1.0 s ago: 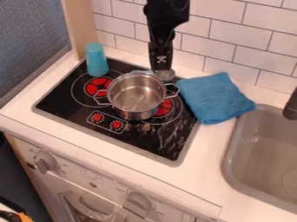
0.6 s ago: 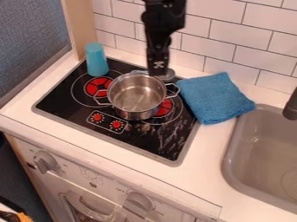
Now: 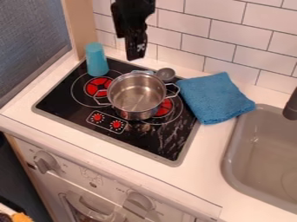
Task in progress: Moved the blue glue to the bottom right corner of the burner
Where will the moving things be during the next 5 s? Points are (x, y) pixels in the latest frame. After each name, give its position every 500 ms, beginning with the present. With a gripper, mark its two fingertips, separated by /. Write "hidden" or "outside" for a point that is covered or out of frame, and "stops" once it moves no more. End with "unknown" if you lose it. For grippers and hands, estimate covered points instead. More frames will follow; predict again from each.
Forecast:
blue plastic cup: (97, 60) (97, 60) (97, 60) (96, 60) (98, 57) (104, 50) (121, 49) (142, 75) (158, 116) (166, 126) (171, 132)
black robot gripper: (121, 37)/(135, 59) (99, 36)/(116, 55) (88, 43)/(105, 60) (90, 46)/(102, 61) (93, 45)/(103, 58) (99, 38)/(109, 51) (116, 37)/(125, 52) (139, 62)/(147, 80) (158, 105)/(163, 123) (169, 115)/(171, 133) (173, 117)/(174, 138)

